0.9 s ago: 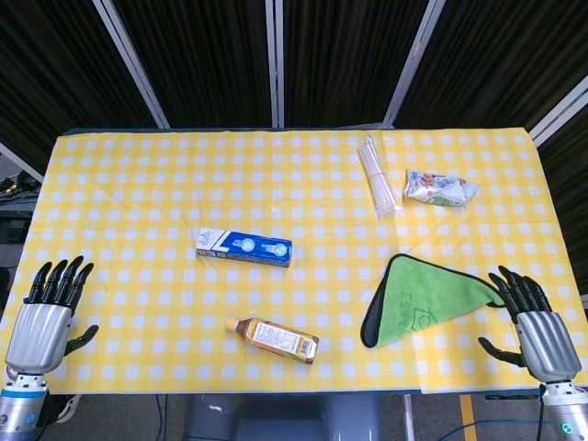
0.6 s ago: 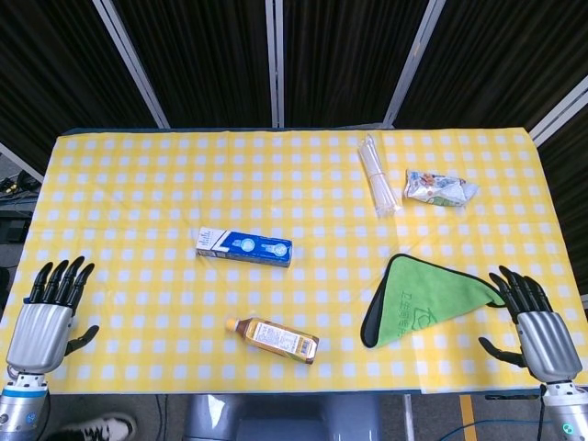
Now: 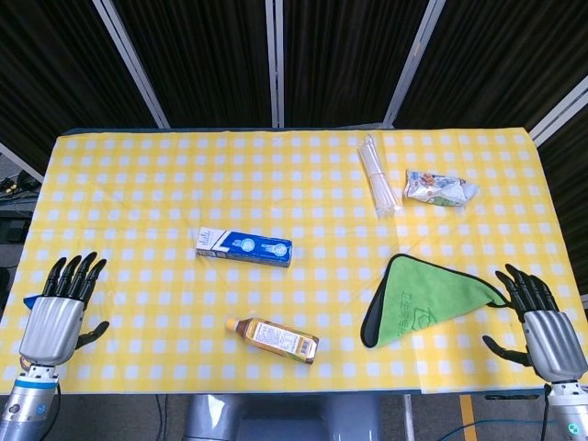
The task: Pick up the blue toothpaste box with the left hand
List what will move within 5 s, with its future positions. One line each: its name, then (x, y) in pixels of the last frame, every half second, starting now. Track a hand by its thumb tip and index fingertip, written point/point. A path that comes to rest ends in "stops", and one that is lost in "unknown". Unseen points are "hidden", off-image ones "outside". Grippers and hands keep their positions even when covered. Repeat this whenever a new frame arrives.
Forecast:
blue toothpaste box: (244, 247) (244, 247) (244, 247) (244, 247) (245, 248) (248, 247) (251, 232) (278, 224) (290, 216) (293, 209) (285, 205)
left robot hand: (107, 323)/(105, 260) (149, 297)/(166, 235) (201, 274)/(226, 219) (224, 270)/(247, 221) (241, 265)/(263, 226) (250, 261)/(272, 231) (255, 246)/(273, 217) (284, 237)/(291, 212) (297, 231)/(302, 202) (300, 224)/(305, 194) (291, 222)/(296, 190)
right robot hand: (483, 337)/(496, 272) (481, 339)/(492, 274) (493, 333)/(511, 266) (501, 328)/(522, 262) (508, 324)/(531, 258) (511, 322)/(536, 256) (510, 323)/(535, 257) (512, 323)/(537, 257) (511, 323)/(537, 257) (509, 324)/(533, 258) (506, 326)/(531, 259)

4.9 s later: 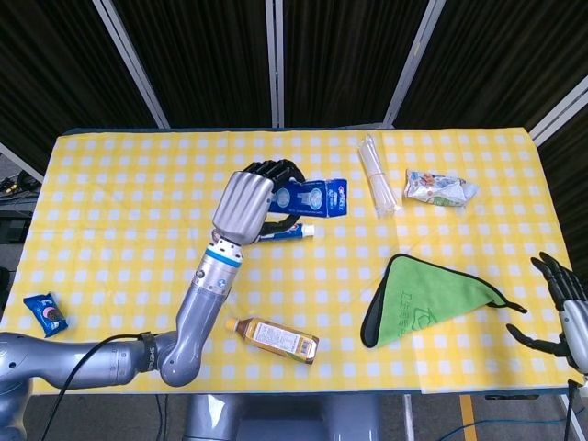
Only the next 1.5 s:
blue toothpaste box: (292, 198) (256, 237) (237, 268) (233, 278)
left robot hand: (299, 215)/(303, 182) (260, 252)/(267, 221) (222, 284)/(235, 237) (170, 304)/(176, 246)
right robot hand: (507, 325)/(532, 259) (504, 328)/(527, 261) (501, 329)/(523, 262) (496, 331)/(514, 265)

